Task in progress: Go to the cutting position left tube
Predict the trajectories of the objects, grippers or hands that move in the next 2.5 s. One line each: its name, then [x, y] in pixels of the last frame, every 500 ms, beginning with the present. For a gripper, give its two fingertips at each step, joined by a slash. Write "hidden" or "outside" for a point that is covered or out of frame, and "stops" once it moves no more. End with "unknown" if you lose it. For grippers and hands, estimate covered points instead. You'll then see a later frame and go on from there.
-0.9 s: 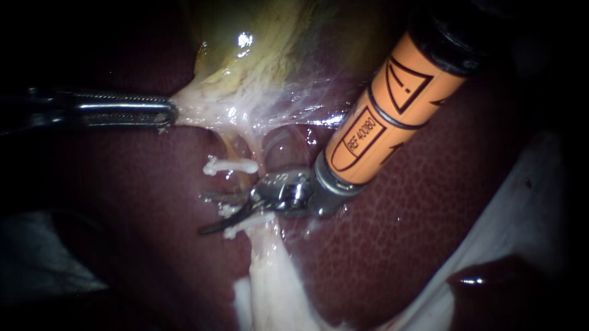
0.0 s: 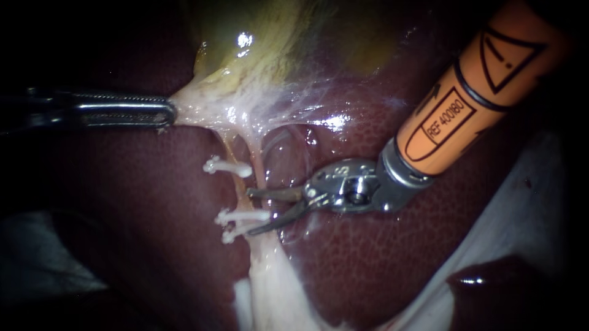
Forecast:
right gripper: [248, 192]/[247, 234] [253, 185]/[249, 222] [237, 197]/[225, 231] [210, 194]/[209, 231] [189, 193]/[192, 230] [179, 192]/[181, 229]

